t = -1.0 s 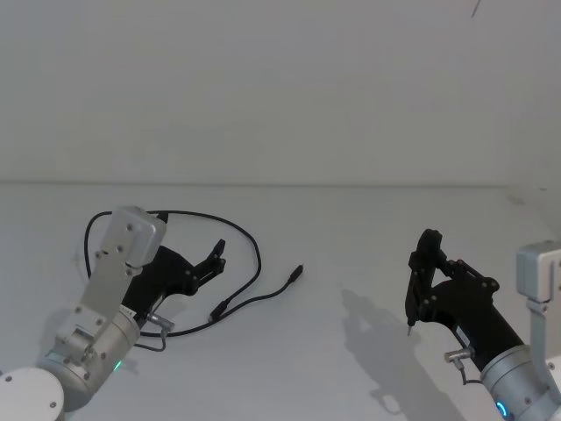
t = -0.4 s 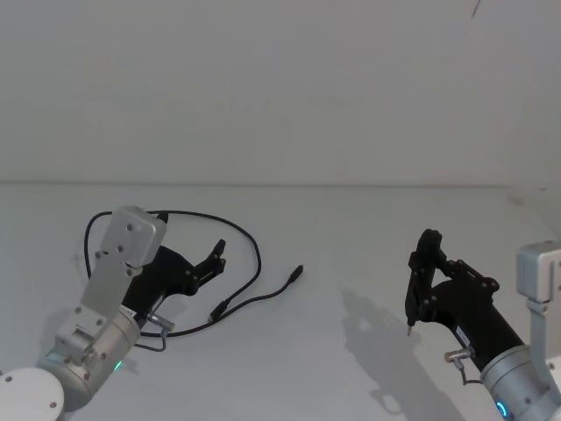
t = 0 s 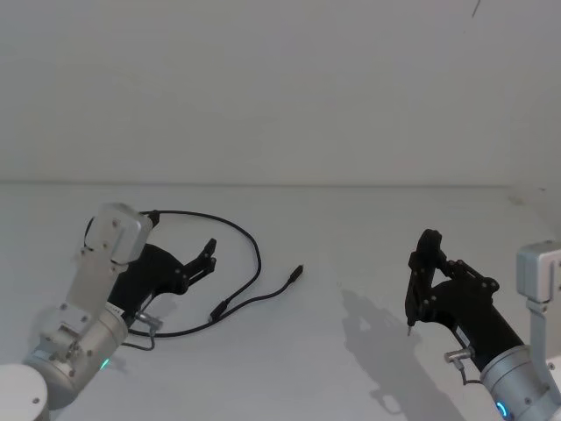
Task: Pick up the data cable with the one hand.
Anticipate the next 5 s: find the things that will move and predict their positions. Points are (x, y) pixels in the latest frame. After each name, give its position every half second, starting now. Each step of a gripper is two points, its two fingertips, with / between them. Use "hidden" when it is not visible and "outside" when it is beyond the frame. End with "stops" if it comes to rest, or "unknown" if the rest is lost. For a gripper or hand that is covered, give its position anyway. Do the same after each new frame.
robot's left gripper: (159, 214)/(214, 244) (166, 240)/(214, 274) (186, 265)/(227, 302) (213, 278)/(249, 318) (228, 286)/(262, 326) (249, 296)/(272, 323) (261, 308)/(268, 316) (256, 311)/(258, 314) (245, 301)/(247, 304) (234, 294)/(236, 297) (231, 293)/(233, 296)

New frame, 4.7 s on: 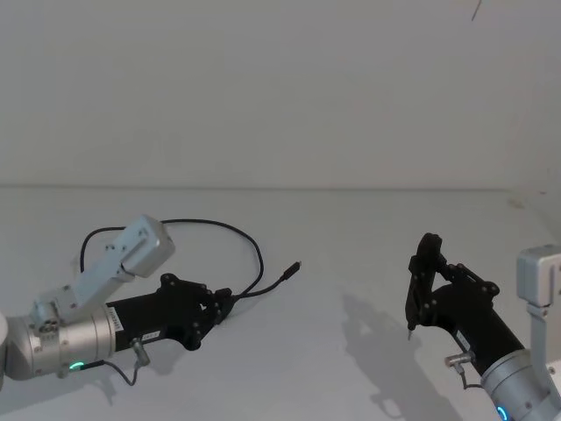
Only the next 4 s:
black electric screwdriver: (421, 281) (406, 265) (392, 250) (373, 235) (347, 218) (321, 201) (312, 196) (316, 199) (317, 207)
robot's right gripper: (416, 256)/(433, 252) (416, 256)/(433, 252) (399, 239)/(415, 234) (357, 208)/(371, 202) (315, 178)/(327, 171) (305, 170)/(316, 164) (307, 174)/(317, 168) (310, 175)/(321, 169) (311, 184)/(321, 177)

